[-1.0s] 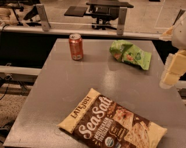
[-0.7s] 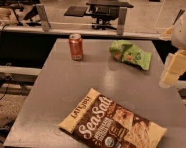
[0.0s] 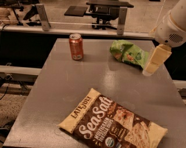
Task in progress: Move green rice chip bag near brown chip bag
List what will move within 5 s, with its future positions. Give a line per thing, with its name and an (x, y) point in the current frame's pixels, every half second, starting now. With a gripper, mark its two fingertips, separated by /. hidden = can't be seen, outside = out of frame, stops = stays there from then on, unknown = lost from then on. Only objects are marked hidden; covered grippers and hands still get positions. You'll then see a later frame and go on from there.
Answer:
green rice chip bag: (131, 54) (131, 54) (131, 54) (131, 54) (131, 54) (131, 54) (131, 54) (130, 55) (130, 61) (126, 70) (123, 75)
robot gripper: (146, 74)/(149, 35) (135, 66)/(141, 35) (128, 64)/(137, 36) (128, 64)/(136, 39) (128, 64)/(135, 41) (127, 61)/(131, 48) (129, 59)/(131, 51) (131, 59)/(132, 51) (132, 65)/(131, 55) (132, 75)/(127, 62) (129, 79)/(123, 66)

